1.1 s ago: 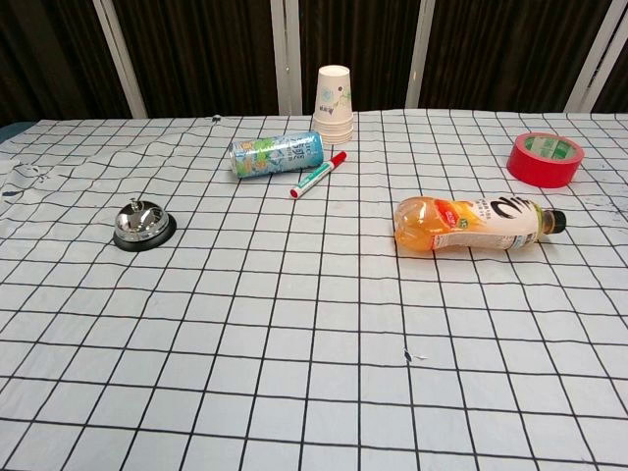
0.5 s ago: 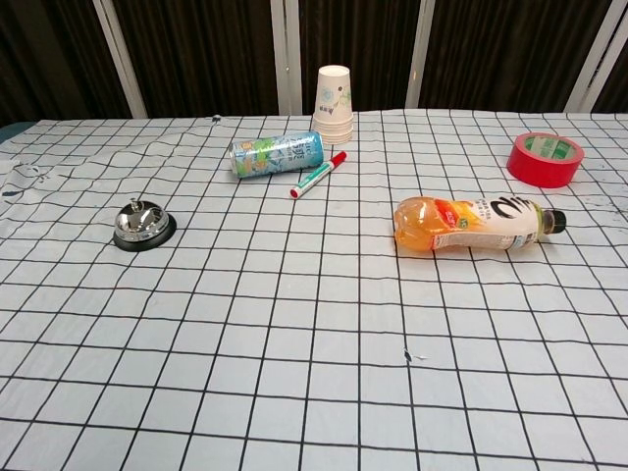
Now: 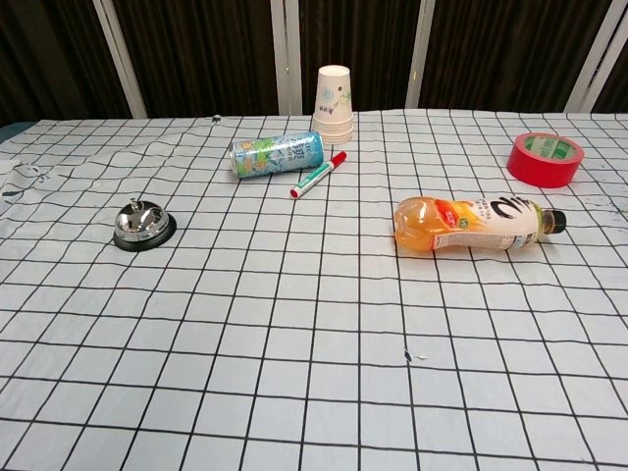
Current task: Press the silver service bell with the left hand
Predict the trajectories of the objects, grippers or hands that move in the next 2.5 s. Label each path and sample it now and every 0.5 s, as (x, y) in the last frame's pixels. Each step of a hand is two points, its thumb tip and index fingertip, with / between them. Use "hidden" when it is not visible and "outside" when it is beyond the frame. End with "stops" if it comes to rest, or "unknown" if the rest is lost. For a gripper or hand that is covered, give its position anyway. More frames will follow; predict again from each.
left robot hand: outside (53, 175)/(112, 134) (130, 196)/(176, 161) (148, 217)/(188, 185) (141, 208)/(182, 172) (93, 132)/(146, 83)

